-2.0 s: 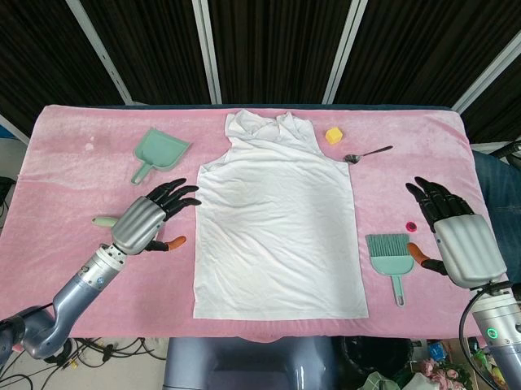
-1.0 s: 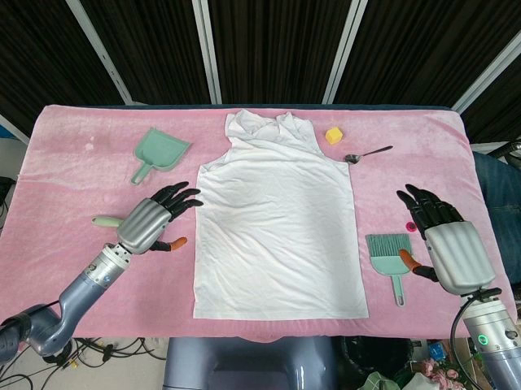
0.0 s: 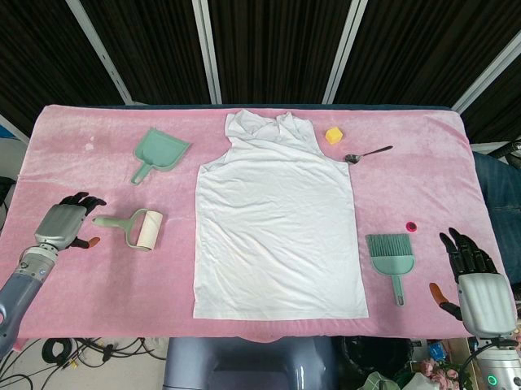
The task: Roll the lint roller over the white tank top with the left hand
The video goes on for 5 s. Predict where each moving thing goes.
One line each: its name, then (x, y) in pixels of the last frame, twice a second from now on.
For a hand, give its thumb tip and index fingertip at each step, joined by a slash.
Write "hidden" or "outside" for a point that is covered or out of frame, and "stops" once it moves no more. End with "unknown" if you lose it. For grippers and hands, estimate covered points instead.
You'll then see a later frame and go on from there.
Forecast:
green lint roller: (134, 227) (134, 227) (134, 227) (135, 227) (134, 227) (134, 222) (148, 213) (175, 206) (201, 212) (210, 216) (224, 223)
left robot hand: (99, 239)/(106, 204) (104, 237)/(110, 210) (117, 230)/(122, 210) (121, 228)/(125, 214) (121, 228)/(123, 217) (120, 225)/(122, 215) (135, 217)/(136, 206) (162, 208)/(165, 197) (188, 214)/(191, 203) (197, 217)/(201, 207) (210, 225)/(213, 214)

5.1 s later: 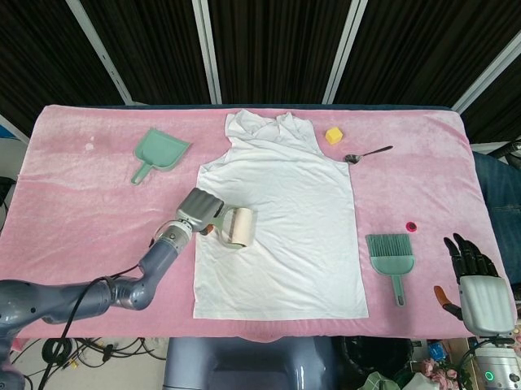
green lint roller: (226, 224) (251, 230) (256, 230) (235, 227) (198, 223) (210, 226) (250, 237) (253, 239) (212, 232) (200, 226) (170, 219)
left robot hand: (212, 227)/(216, 216) (240, 232)/(244, 221) (244, 232)/(249, 222) (222, 229)/(227, 219) (185, 226)/(190, 216) (197, 228)/(203, 218) (237, 238)/(242, 227) (239, 239)/(245, 229) (199, 232)/(205, 222) (188, 229)/(193, 218) (159, 224)/(160, 213)

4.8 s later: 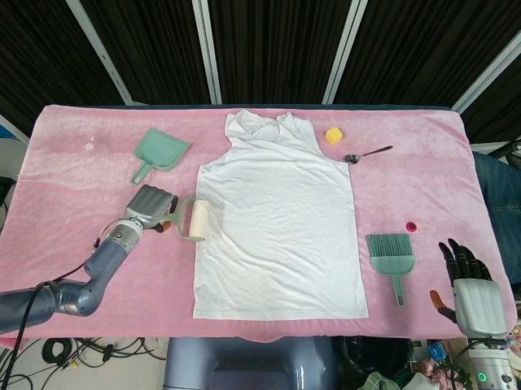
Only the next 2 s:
green lint roller: (182, 219) (152, 219) stops
left robot hand: (170, 223)/(172, 212) (142, 224)/(142, 214) (140, 229)/(142, 216) (134, 232)/(144, 202) (121, 223)/(129, 188)

